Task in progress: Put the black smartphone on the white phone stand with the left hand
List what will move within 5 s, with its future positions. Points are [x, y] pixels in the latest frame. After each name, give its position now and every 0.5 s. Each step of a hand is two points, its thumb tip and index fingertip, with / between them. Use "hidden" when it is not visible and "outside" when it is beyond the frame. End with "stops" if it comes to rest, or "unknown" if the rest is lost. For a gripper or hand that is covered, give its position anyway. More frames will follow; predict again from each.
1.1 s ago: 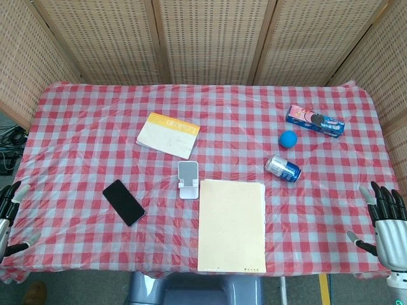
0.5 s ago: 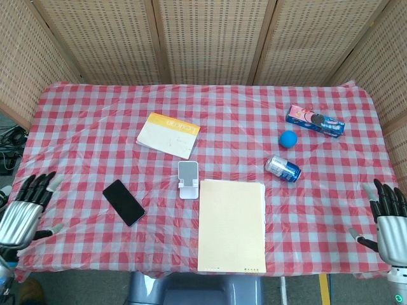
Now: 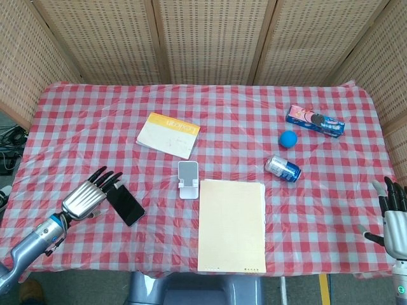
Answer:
black smartphone: [124, 203] [124, 203] [124, 203] [124, 203] [124, 203] [123, 203] [124, 197] [136, 176] [173, 154] [185, 157] [188, 161]
left robot hand: [105, 211]/[125, 181] [110, 212]/[135, 189] [114, 215]/[141, 193] [115, 215]/[141, 197] [115, 215]/[138, 199] [116, 214]/[136, 200] [116, 210]/[137, 196] [129, 195]/[151, 181] [163, 176]/[188, 171] [173, 177]/[198, 174] [177, 180]/[201, 177]
right robot hand: [359, 226]/[373, 181] [358, 224]/[373, 180] [358, 224]/[373, 180] [358, 224]/[373, 180] [358, 225]/[372, 181] [358, 225]/[372, 181] [358, 225]/[373, 182] [359, 225]/[374, 181] [363, 224]/[382, 180] stops

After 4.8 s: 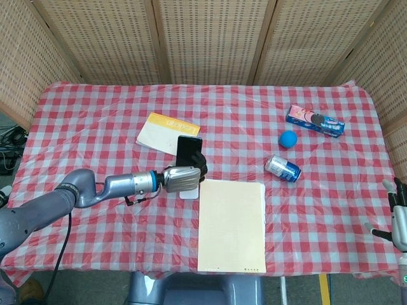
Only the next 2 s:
left robot hand: [176, 179]/[201, 177] [177, 181]/[202, 179] [177, 184]/[210, 179] [144, 183]/[170, 158] [119, 181]/[138, 143]

